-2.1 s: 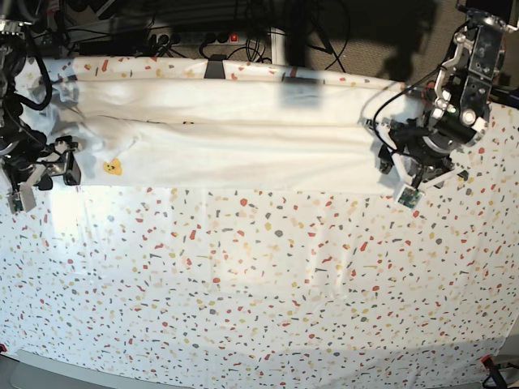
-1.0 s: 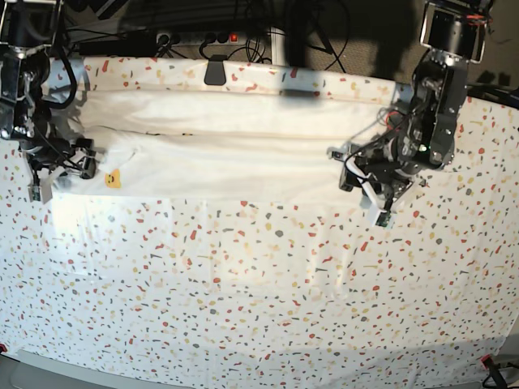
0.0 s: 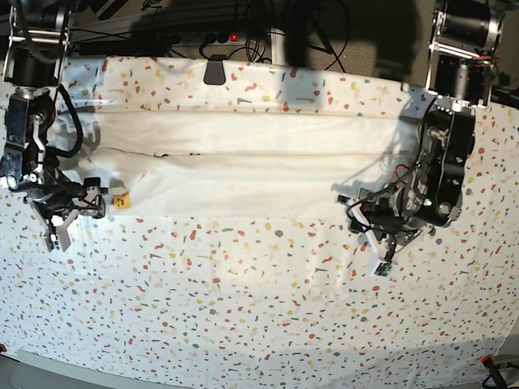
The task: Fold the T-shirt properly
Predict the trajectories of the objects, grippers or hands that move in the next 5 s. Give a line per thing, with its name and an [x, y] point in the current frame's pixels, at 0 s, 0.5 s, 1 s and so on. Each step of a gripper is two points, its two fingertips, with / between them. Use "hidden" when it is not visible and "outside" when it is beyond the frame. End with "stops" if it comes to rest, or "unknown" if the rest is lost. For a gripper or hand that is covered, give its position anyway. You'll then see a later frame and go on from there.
white T-shirt: [228, 165] [228, 165] [228, 165] [228, 165] [228, 165] [228, 165] [228, 165] [226, 165] [221, 165] [205, 165] [190, 164]
robot's left gripper: [373, 227]/[354, 220] [382, 245]/[363, 238] [378, 247]/[358, 239] [443, 230]/[425, 225] [422, 167]/[410, 168] [408, 169]/[398, 169] [400, 171]/[390, 170] [389, 169]/[388, 169] [376, 198]/[375, 198] [319, 184]/[318, 183] [238, 183]/[236, 182]
robot's right gripper: [111, 221]/[88, 226] [95, 259]/[69, 269] [80, 154]/[50, 166] [99, 95]/[70, 108] [105, 98]/[75, 114] stops

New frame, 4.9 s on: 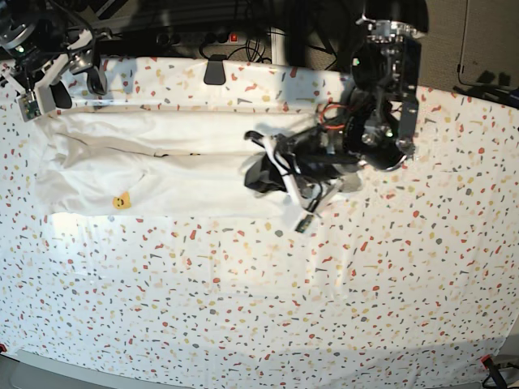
white T-shirt: [191, 164] [186, 164] [181, 164] [180, 164] [174, 165] [175, 165] [178, 166] [178, 166] [178, 166] [178, 166] [172, 166]
robot's left gripper: [257, 181]/[256, 180] [221, 189]/[220, 188] [211, 187]/[210, 186] [207, 193]/[206, 193] [186, 190]/[166, 176] [187, 229]/[167, 212] [248, 242]/[226, 226] [253, 229]/[228, 219] [252, 197]/[235, 184] [248, 188]/[241, 183] [203, 175]/[202, 174]
robot's right gripper: [108, 98]/[77, 114] [112, 97]/[82, 114] [113, 98]/[82, 114] [113, 98]/[83, 114] [113, 98]/[83, 114] [113, 103]/[82, 119] [110, 113]/[79, 129] [107, 128]/[76, 144] [108, 128]/[77, 144] stops

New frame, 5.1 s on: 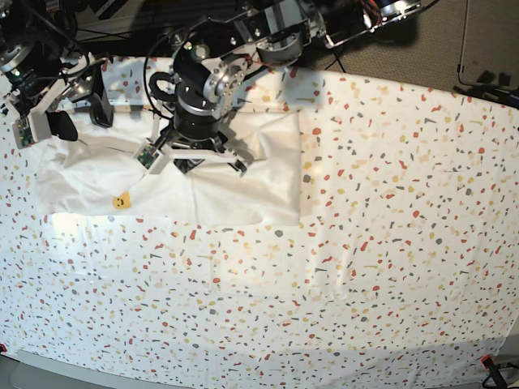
robot's left gripper: [189, 172]/[189, 172] [161, 164]/[161, 163] [162, 166]/[162, 166] [173, 185]/[159, 170] [191, 241]/[177, 226] [261, 278]/[242, 267] [254, 271]/[235, 260] stops
robot's right gripper: [111, 130]/[80, 147] [111, 130]/[80, 147] [111, 130]/[80, 146] [111, 130]/[80, 146] [78, 159]/[45, 171] [9, 188]/outside outside [14, 189]/[2, 182] [44, 177]/[31, 170] [42, 180]/[30, 171] [46, 188]/[33, 180]

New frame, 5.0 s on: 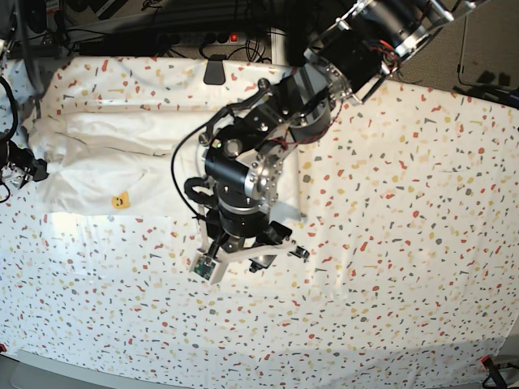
white T-shirt: [171, 167] [174, 167] [176, 168] [186, 169] [195, 176] [211, 179] [238, 178] [265, 177] [273, 176] stops
robot's left gripper: [256, 269]/[237, 258] [256, 269]/[237, 258] [262, 257]/[244, 247] [302, 211]/[285, 200] [317, 200]/[302, 190] [359, 198]/[345, 189] [385, 216]/[370, 209] [394, 216]/[380, 209] [404, 216]/[390, 209] [429, 217]/[416, 210] [420, 242]/[400, 238]
robot's right gripper: [46, 188]/[33, 180] [63, 186]/[52, 177] [65, 181]/[65, 181] [73, 196]/[72, 196] [88, 223]/[88, 223] [134, 236]/[133, 236] [216, 238]/[215, 238] [262, 237]/[261, 237] [312, 200]/[305, 206] [310, 243]/[302, 249] [245, 315]/[228, 316]

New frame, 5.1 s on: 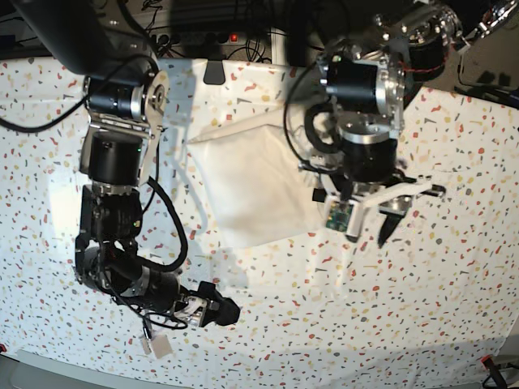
white T-shirt: [274, 175] [274, 175] [274, 175] [271, 176] [264, 176] [257, 177] [253, 179] stops
robot's left gripper: [394, 246]/[371, 241] [248, 138]/[230, 121] [268, 131]/[251, 116] [297, 156]/[282, 142] [318, 190]/[304, 177] [293, 218]/[278, 205] [324, 238]/[307, 228] [334, 250]/[314, 244] [381, 182]/[361, 172] [399, 75]/[380, 66] outside
robot's right gripper: [236, 323]/[217, 324] [250, 306]/[228, 315] [264, 261]/[244, 272] [228, 232]/[209, 240] [200, 177]/[184, 187] [211, 160]/[198, 170] [214, 182]/[202, 191] [123, 259]/[108, 259] [109, 186]/[92, 191] [106, 76]/[89, 86] [137, 10]/[119, 11]

